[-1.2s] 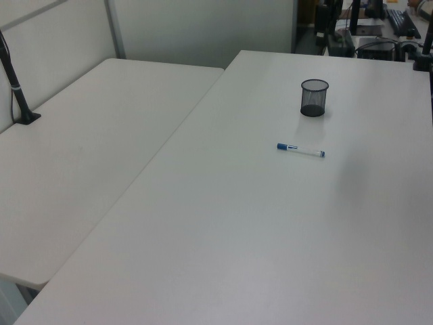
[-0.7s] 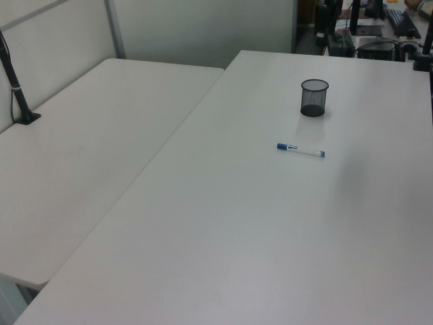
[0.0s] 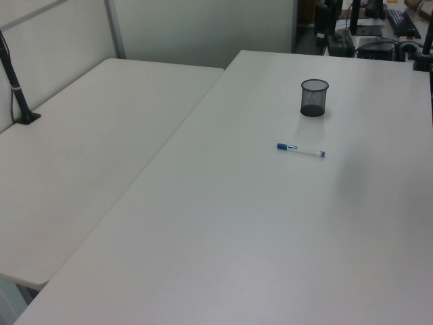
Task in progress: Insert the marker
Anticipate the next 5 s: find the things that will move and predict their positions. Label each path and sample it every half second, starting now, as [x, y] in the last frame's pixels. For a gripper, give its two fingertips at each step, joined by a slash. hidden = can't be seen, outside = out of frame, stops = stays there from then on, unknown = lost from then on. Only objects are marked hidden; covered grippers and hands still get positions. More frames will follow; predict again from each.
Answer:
blue and white marker: [301, 150] [301, 150] [301, 150] [301, 150] [301, 150] [301, 150] [302, 148] [303, 105] [304, 66] [306, 64] [308, 82]
gripper: [329, 35]/[320, 45] [330, 44]/[329, 56] [320, 71]/[317, 85] [301, 108]/[295, 124] [294, 128]/[286, 142] [291, 138]/[284, 147] [289, 143]/[286, 147] [282, 116]/[280, 119] [292, 49]/[290, 51] [294, 55]/[292, 57] [295, 72]/[293, 74]

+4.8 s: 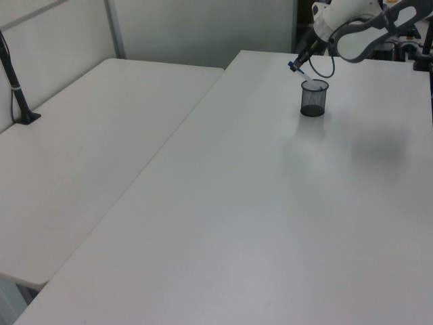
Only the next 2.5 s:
blue and white marker: [306, 78] [309, 88] [311, 93] stops
gripper: [294, 68]/[292, 70] [297, 74]/[293, 78] [308, 50]/[295, 62] [319, 29]/[304, 41] [335, 31]/[319, 42] [331, 35]/[317, 47]

